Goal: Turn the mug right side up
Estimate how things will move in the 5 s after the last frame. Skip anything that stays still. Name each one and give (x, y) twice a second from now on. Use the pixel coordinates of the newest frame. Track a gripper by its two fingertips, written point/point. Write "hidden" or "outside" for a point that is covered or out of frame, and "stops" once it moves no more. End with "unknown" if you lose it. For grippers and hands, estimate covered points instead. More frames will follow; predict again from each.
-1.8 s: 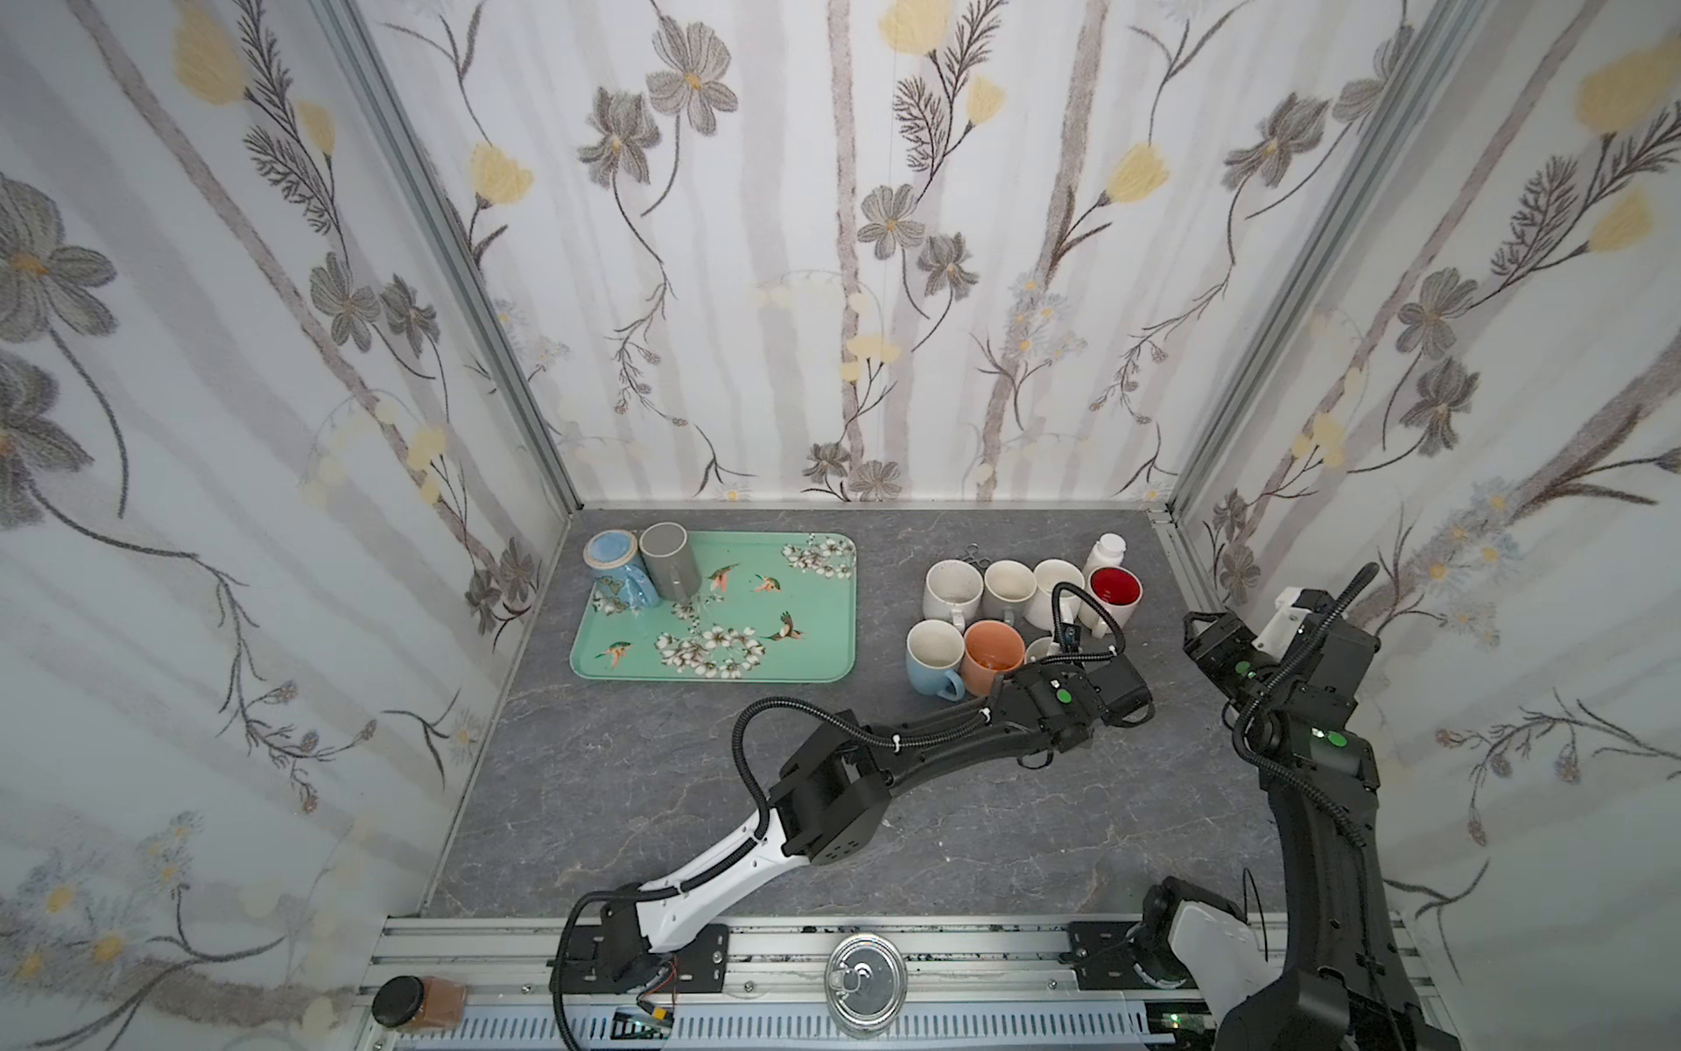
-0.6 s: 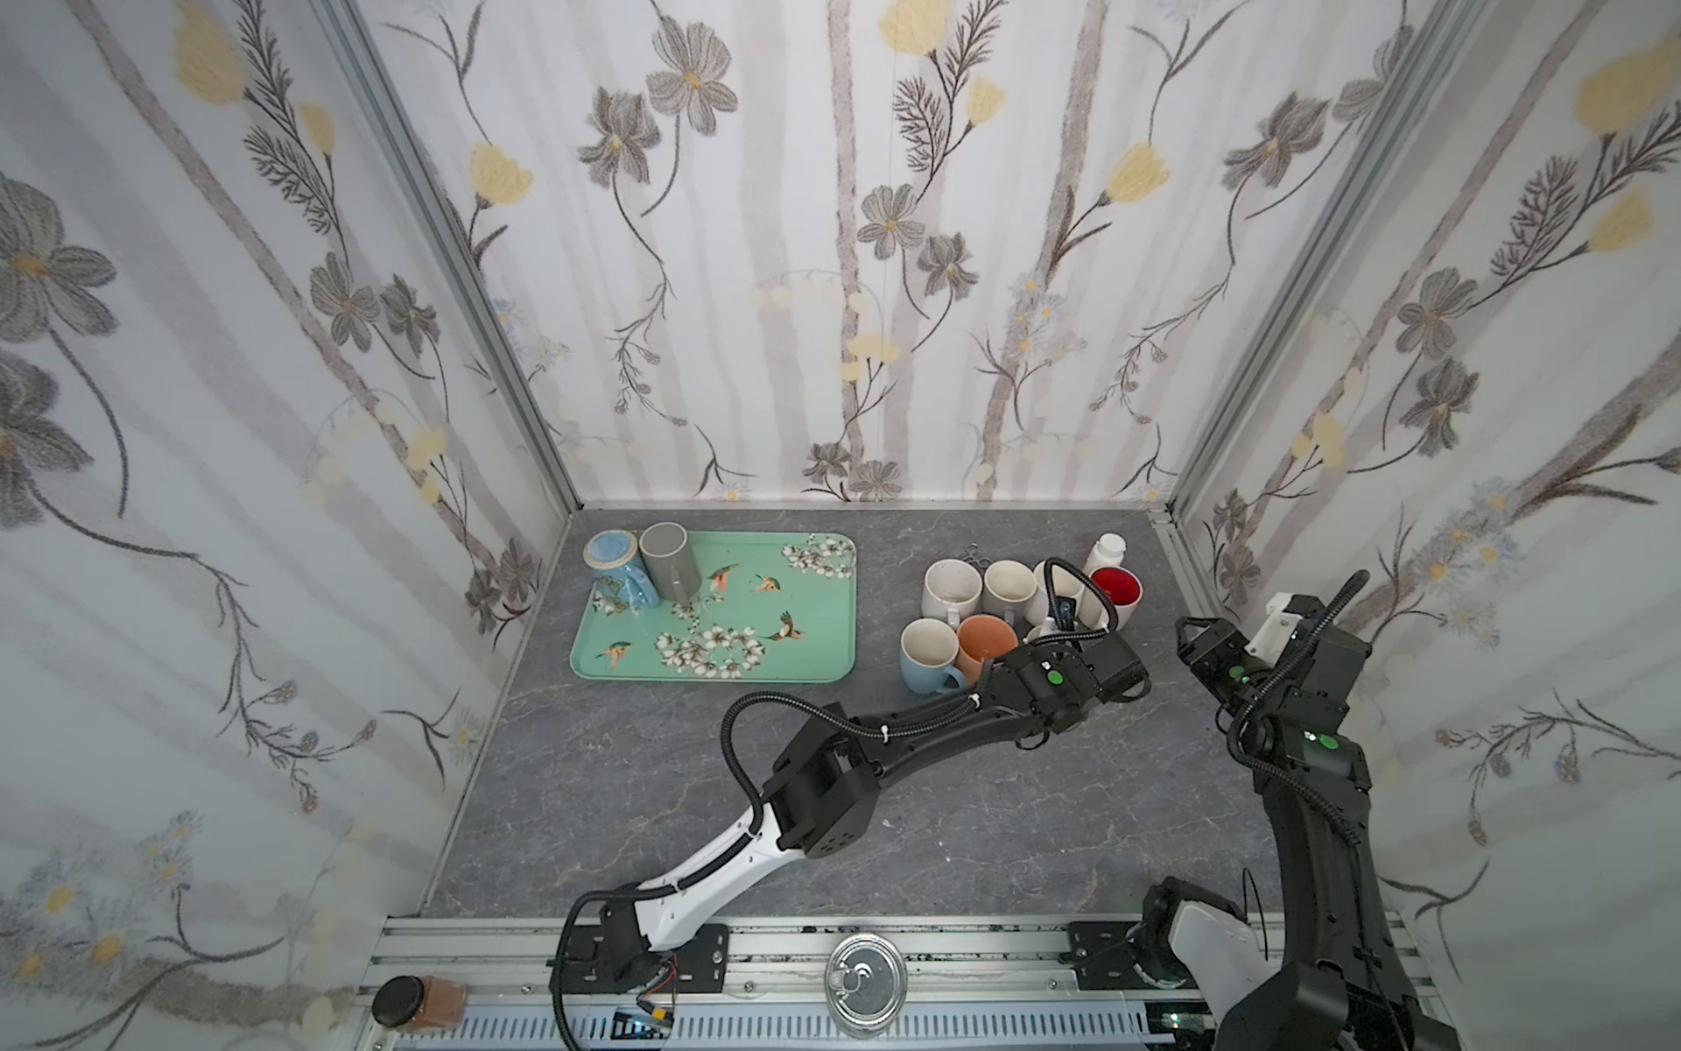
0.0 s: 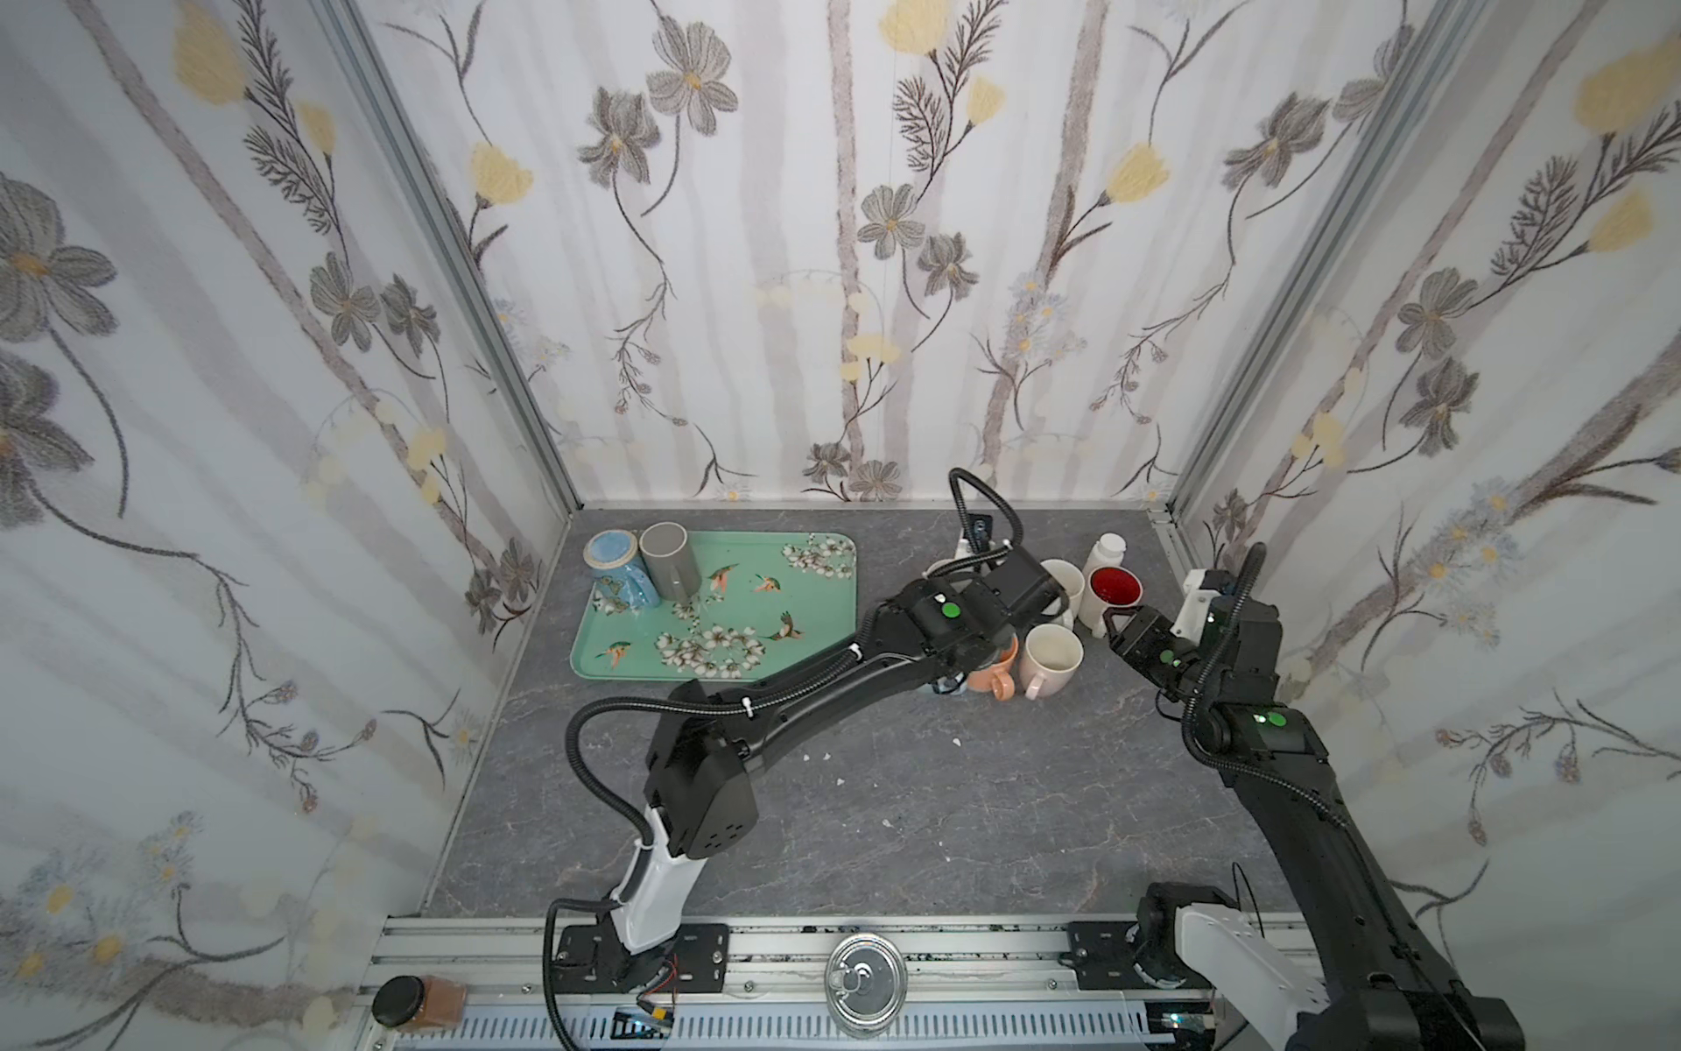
gray mug: (670, 562) (670, 562) hidden hidden hidden hidden (754, 599) (756, 596) (735, 557) (716, 509) (720, 488)
left gripper: (1040, 625)/(1011, 599) (782, 606)/(745, 593) (702, 593)/(669, 583) (695, 582)/(674, 578) (712, 585)/(699, 581) (743, 591)/(730, 586) (762, 620)/(749, 615) (762, 625)/(751, 615) (743, 588)/(734, 578) (728, 546)/(721, 539) (730, 532)/(722, 526)
right gripper: (1111, 644)/(1111, 610) (975, 614)/(975, 580) (855, 614)/(856, 584) (809, 621)/(812, 595) (812, 623)/(816, 598) (817, 623)/(822, 602) (825, 631)/(830, 612) (819, 631)/(825, 615) (809, 607)/(817, 595) (785, 569)/(792, 560) (754, 537)/(762, 529)

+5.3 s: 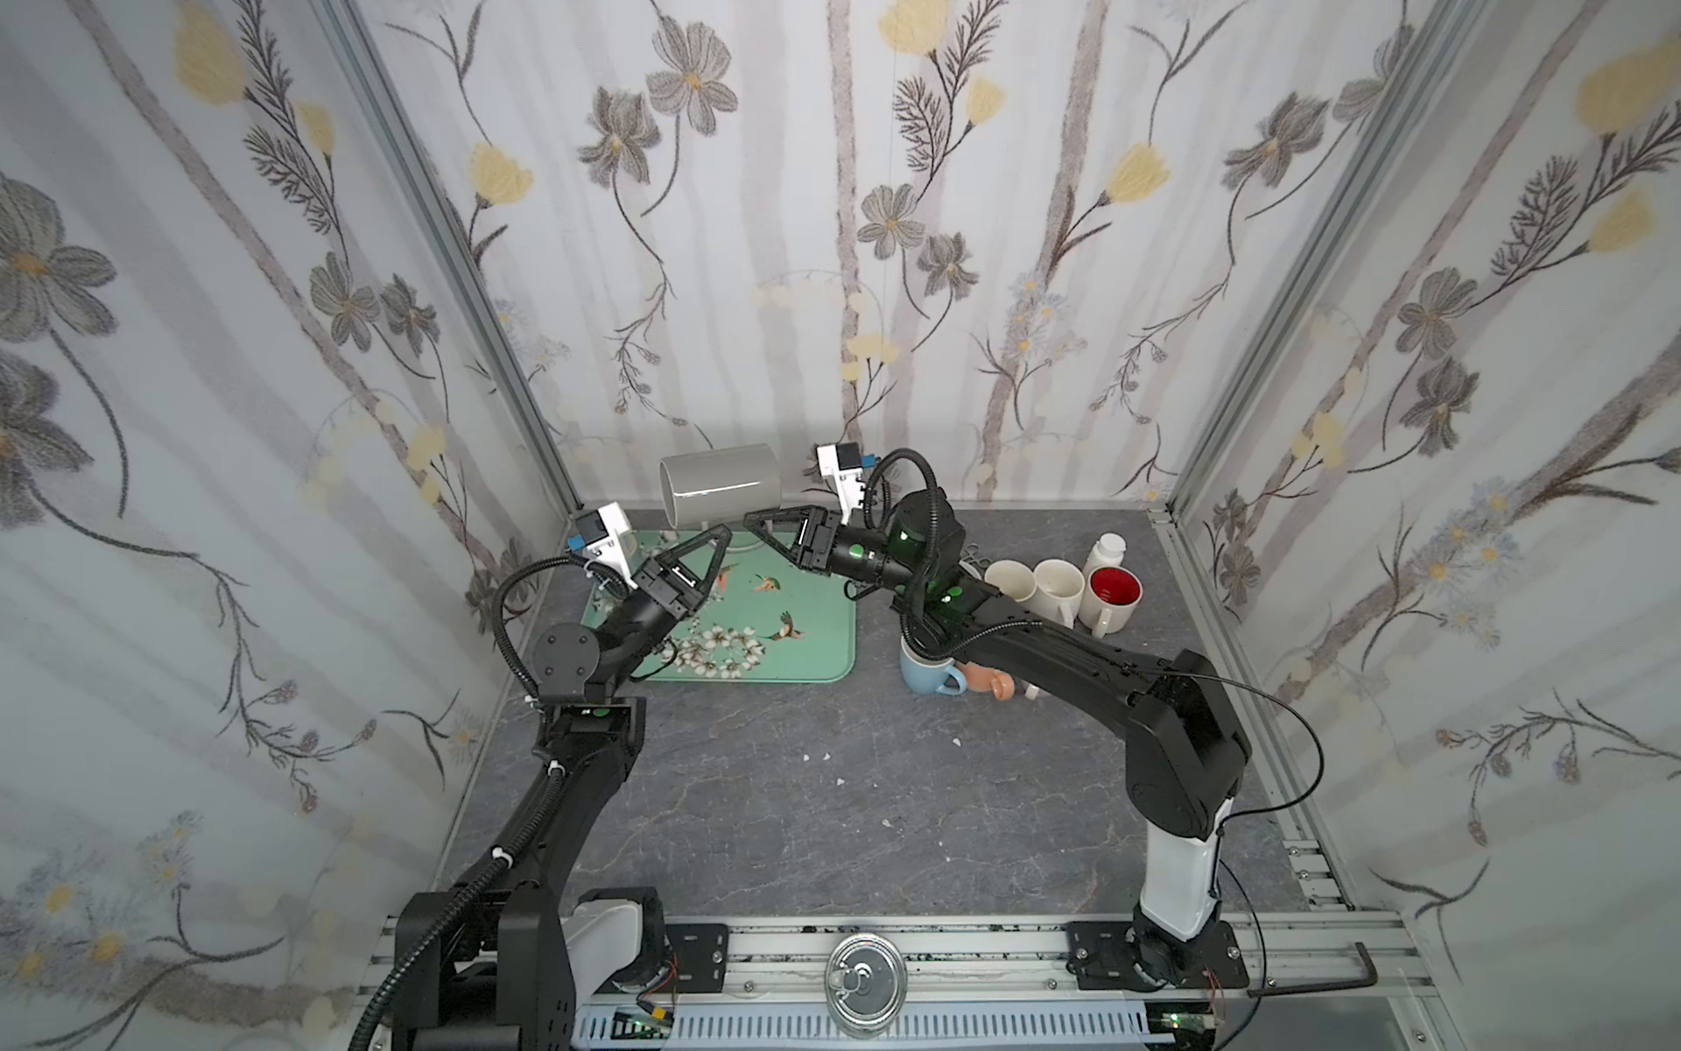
gray mug: (720, 486) (722, 482) (724, 475) (746, 467) (797, 472) (885, 505) (973, 558) (1046, 608) (1119, 658) (1138, 675) (1119, 665)
left gripper: (730, 533)/(722, 528) (732, 533)/(725, 528) (741, 535)/(731, 528) (745, 538)/(735, 530) (757, 544)/(748, 536) (800, 559)/(791, 551) (833, 573)/(823, 565) (847, 583)/(837, 574) (861, 593)/(851, 582) stops
right gripper: (743, 523)/(751, 512) (748, 521)/(756, 512) (755, 514)/(763, 508) (775, 506)/(783, 499) (821, 512)/(829, 504) (903, 545)/(910, 537) (976, 597)/(984, 589) (1031, 650)/(1040, 643) (1086, 704)/(1096, 696) stops

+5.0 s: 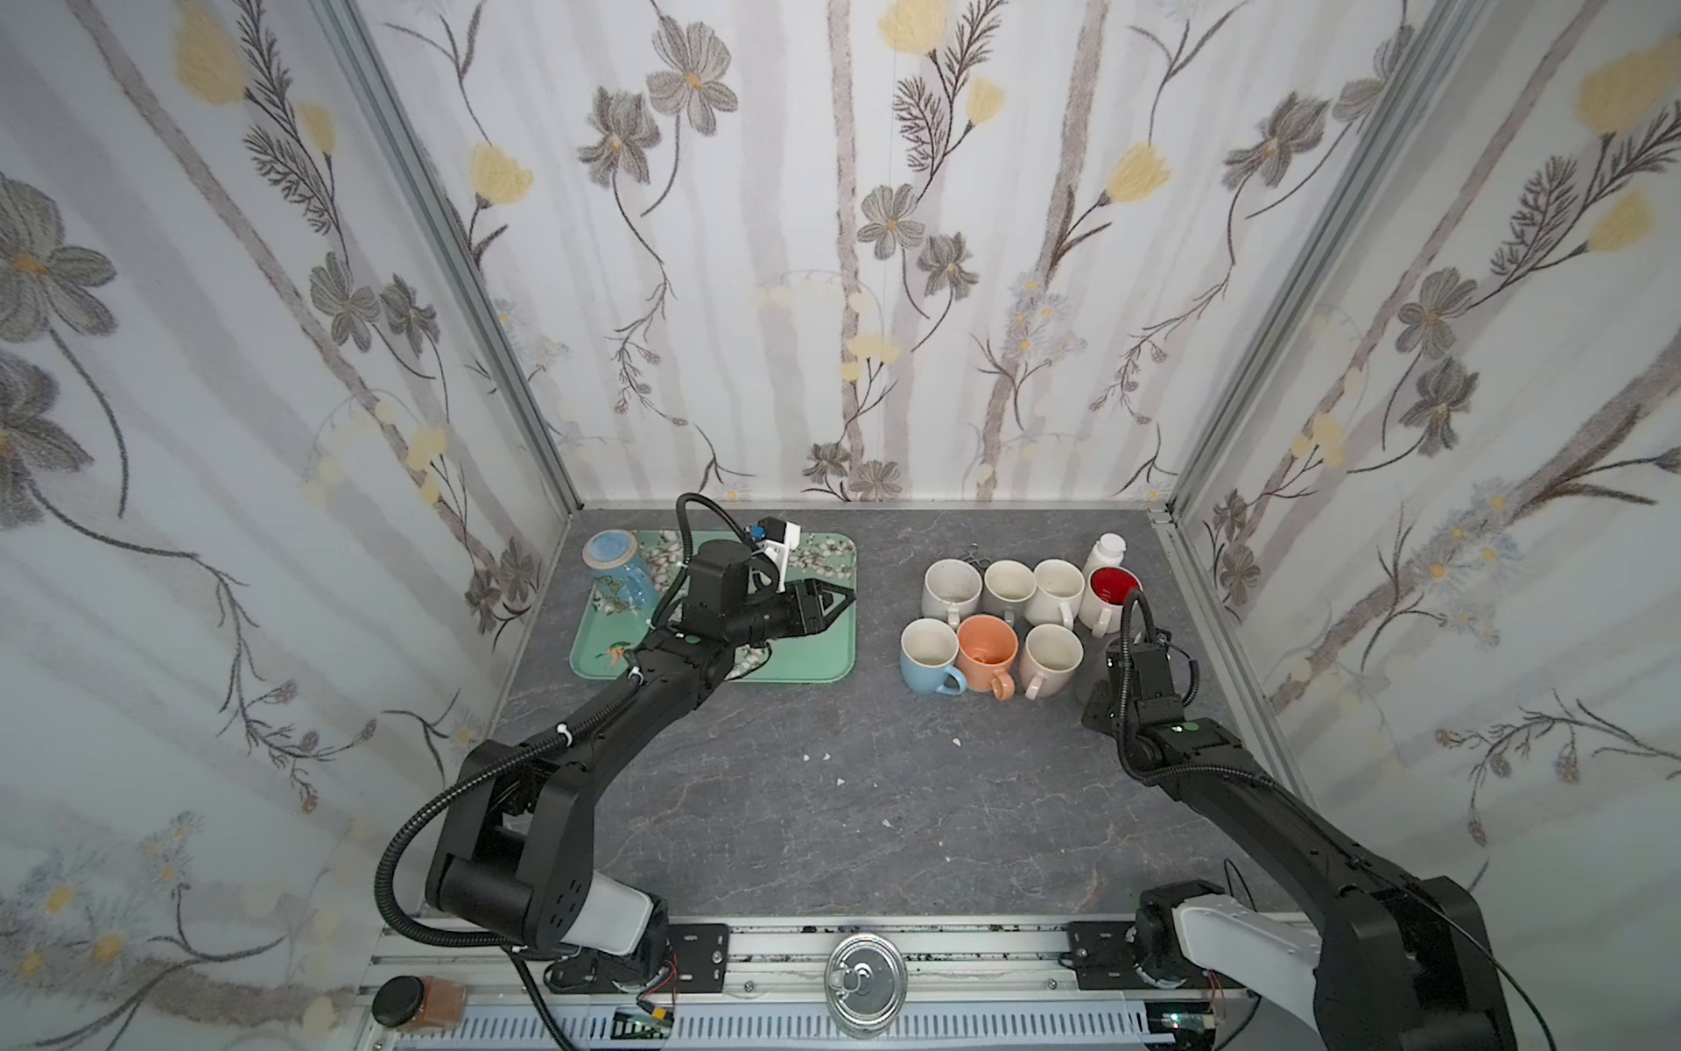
blue butterfly mug: (620, 570) (620, 570) (620, 570) (620, 570) (620, 570) (620, 570) hidden hidden hidden hidden (762, 586)
left gripper: (856, 599)/(848, 589) (852, 599)/(844, 589) (813, 568)/(805, 557) (688, 570)/(670, 545) (658, 582)/(634, 562) (657, 589)/(636, 579) (665, 594)/(652, 589) (720, 612)/(707, 607) (770, 630)/(757, 624) (780, 631)/(767, 626) (782, 620)/(769, 615)
right gripper: (1090, 715)/(1101, 707) (1084, 704)/(1094, 698) (1091, 689)/(1103, 665) (1019, 671)/(1022, 636) (950, 669)/(951, 632) (911, 670)/(914, 633) (914, 672)/(916, 636) (922, 681)/(925, 646) (907, 691)/(907, 660) (868, 702)/(868, 675) (865, 700)/(865, 674)

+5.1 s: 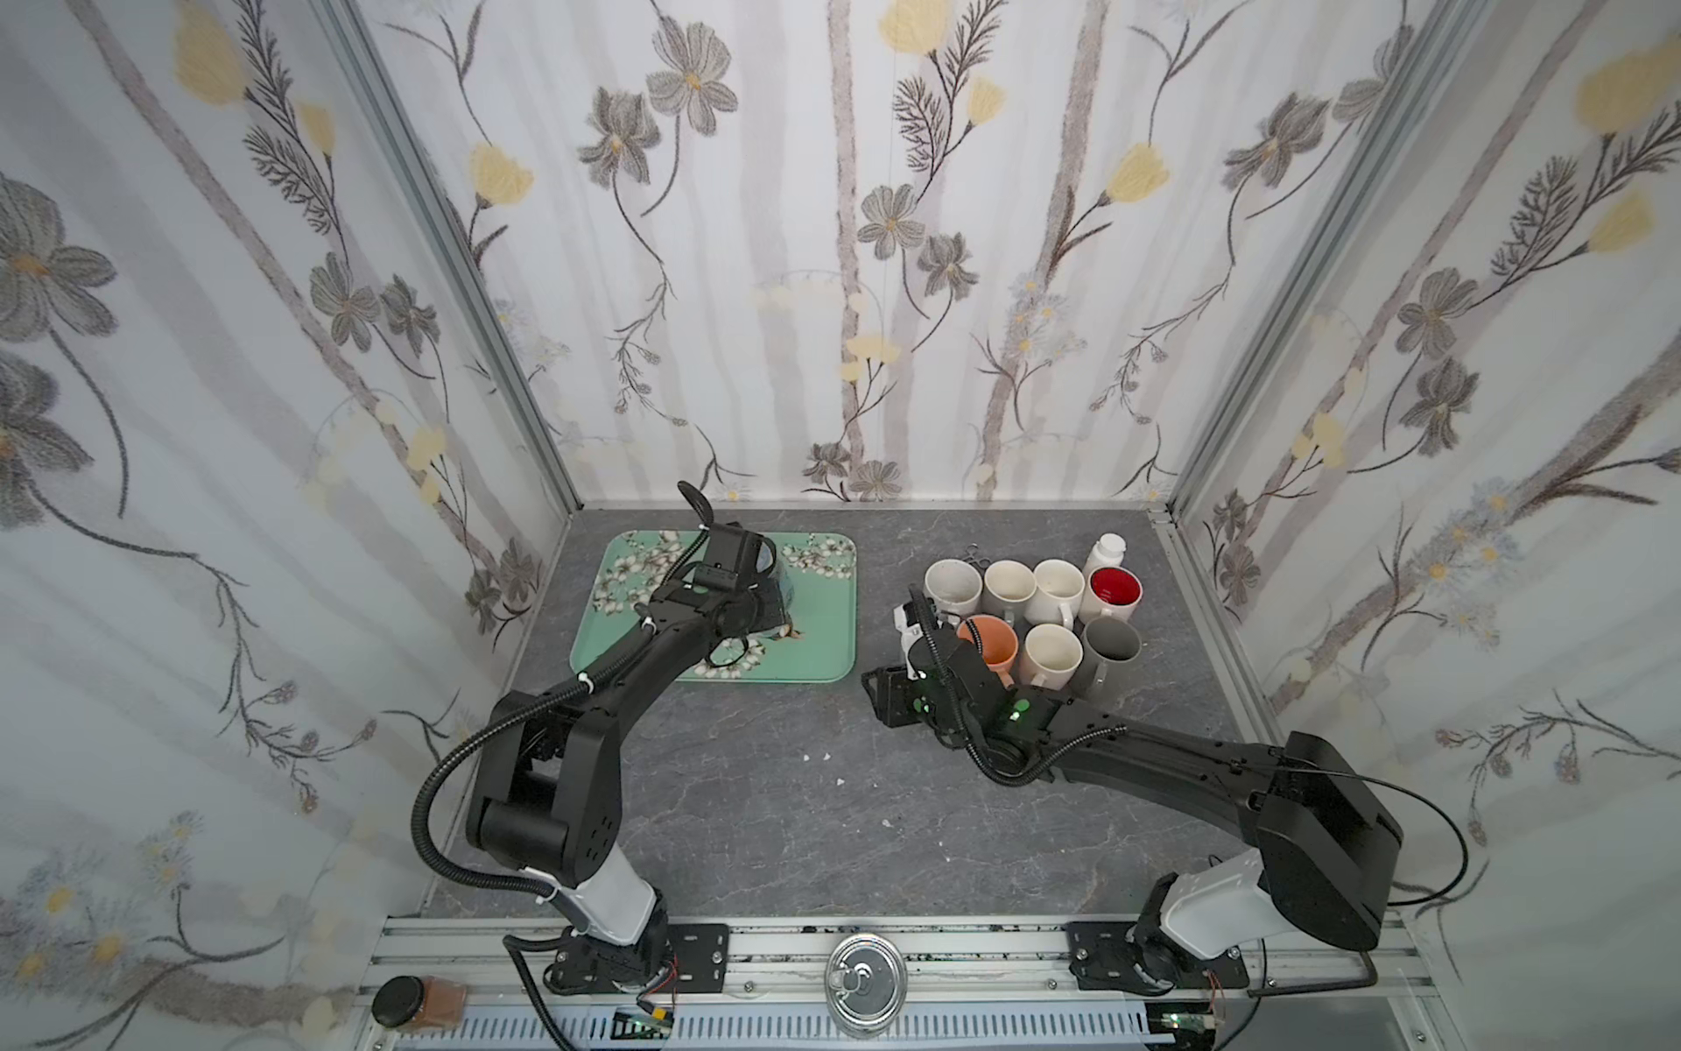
blue butterfly mug: (762, 586) (762, 547) (780, 504) (793, 504) (806, 503) (819, 502) (858, 498) (921, 516) (978, 619) (1009, 691) (1007, 716)
left gripper: (783, 617)/(770, 612) (783, 583)/(772, 575) (796, 544)/(788, 536) (804, 548)/(795, 540) (812, 553)/(802, 543) (819, 557)/(809, 547) (825, 558)/(808, 543) (828, 570)/(817, 553) (831, 571)/(818, 561) stops
right gripper: (867, 699)/(867, 673) (885, 675)/(885, 652) (862, 610)/(880, 596) (851, 593)/(868, 580) (841, 576)/(855, 563) (830, 560)/(843, 547) (860, 550)/(868, 542) (918, 565)/(926, 558) (974, 666)/(982, 657) (1009, 736)/(1017, 726) (1008, 764)/(1019, 757)

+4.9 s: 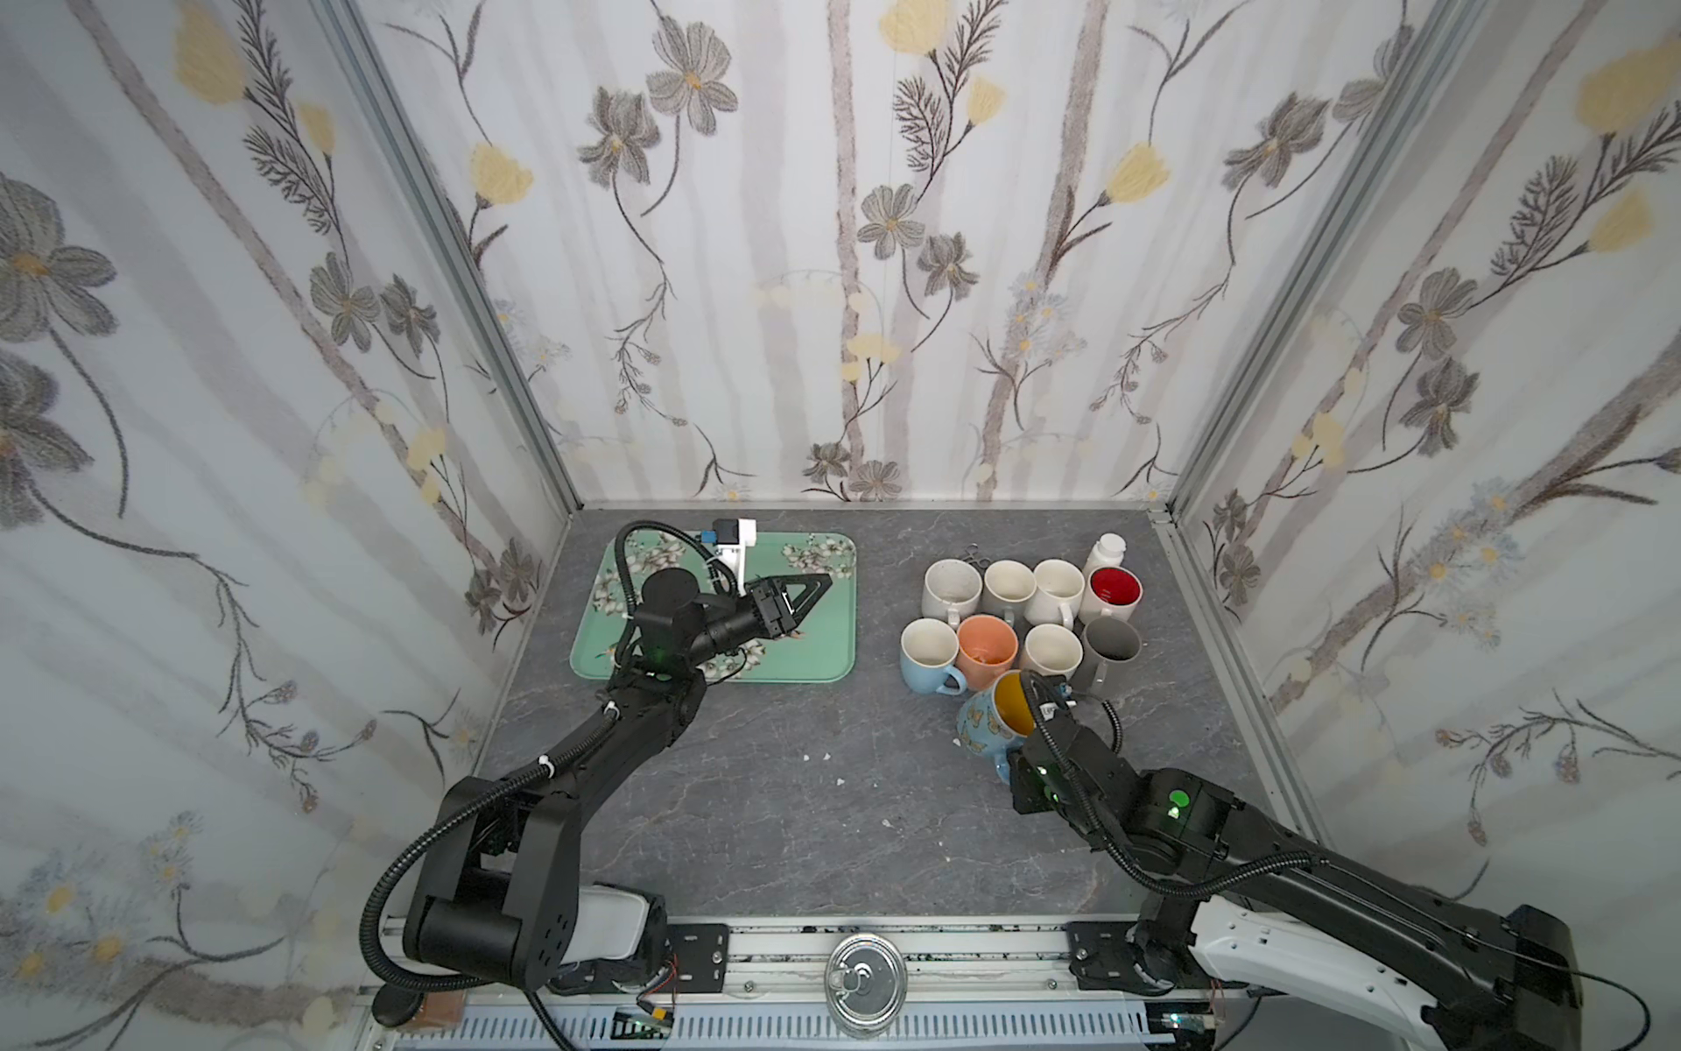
left gripper: (833, 578)/(822, 570) (825, 581)/(814, 573) (815, 585)/(804, 577) (803, 589)/(793, 580) (763, 577)/(752, 566) (722, 615)/(723, 584) (702, 669)/(702, 620) (694, 703)/(686, 647) (693, 717)/(679, 656) (696, 706)/(680, 645) (704, 703)/(692, 645)
right gripper: (1009, 762)/(1019, 754) (1006, 772)/(1019, 767) (1006, 775)/(1023, 769) (1004, 777)/(1027, 768) (1024, 744)/(1041, 707) (1065, 727)/(1084, 688) (1096, 723)/(1121, 679) (1097, 715)/(1121, 667) (1092, 708)/(1112, 658) stops

